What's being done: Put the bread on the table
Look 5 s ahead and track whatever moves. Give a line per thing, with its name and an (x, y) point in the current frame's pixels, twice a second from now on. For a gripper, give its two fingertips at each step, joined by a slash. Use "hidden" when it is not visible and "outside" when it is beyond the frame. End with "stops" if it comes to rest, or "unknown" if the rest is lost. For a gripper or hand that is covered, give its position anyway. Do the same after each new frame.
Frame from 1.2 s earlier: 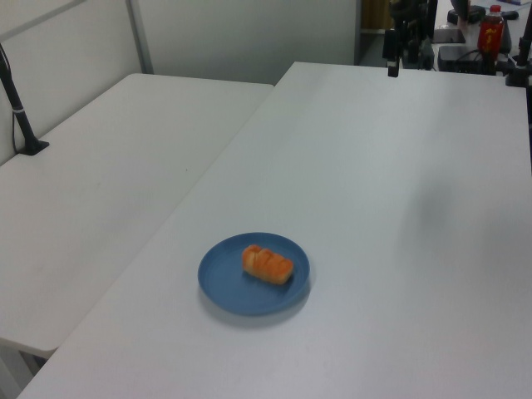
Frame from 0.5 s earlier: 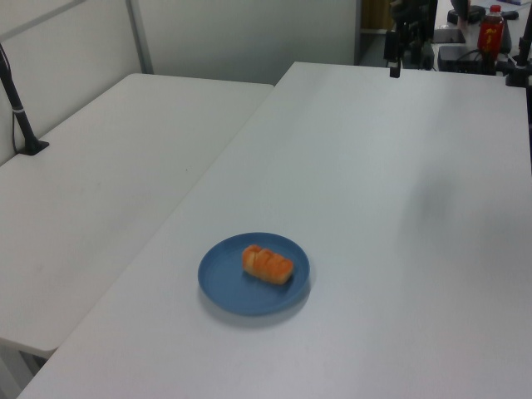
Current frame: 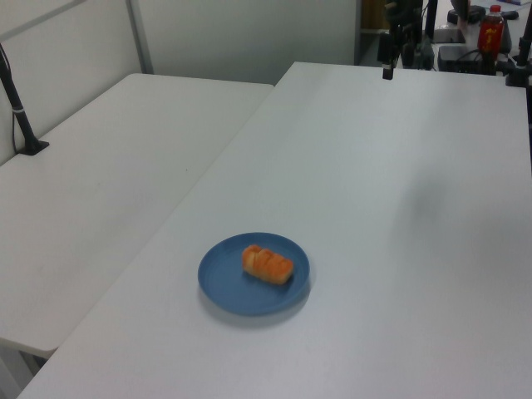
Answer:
golden bread roll: (268, 264) (268, 264) (268, 264) (268, 264) (268, 264) (267, 265) (264, 264) (260, 254) (257, 229) (264, 207) (268, 204)
gripper: (407, 67)/(388, 80) (366, 86)/(347, 97) (308, 136)/(287, 147) (285, 204)/(263, 222) (277, 242)/(255, 265) (274, 256)/(256, 275) (267, 264)/(259, 272) (261, 258)/(256, 263) (257, 236)/(253, 240) (265, 208)/(261, 211) (267, 206)/(264, 210)

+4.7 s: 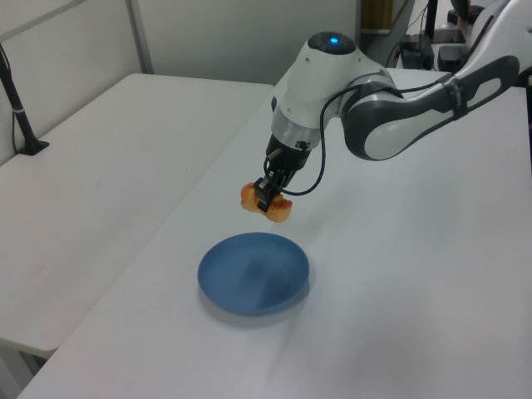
golden bread roll: (266, 203) (269, 205) (296, 196) (360, 205) (389, 244) (398, 271) (400, 281) (403, 289) stops
gripper: (266, 205)/(262, 208) (268, 207)/(264, 210) (295, 198)/(291, 201) (360, 207)/(357, 211) (388, 245)/(386, 251) (398, 273)/(396, 279) (402, 277)/(398, 290) (408, 273)/(400, 306) (384, 215)/(369, 244) (380, 106)/(363, 124) (399, 71)/(381, 84)

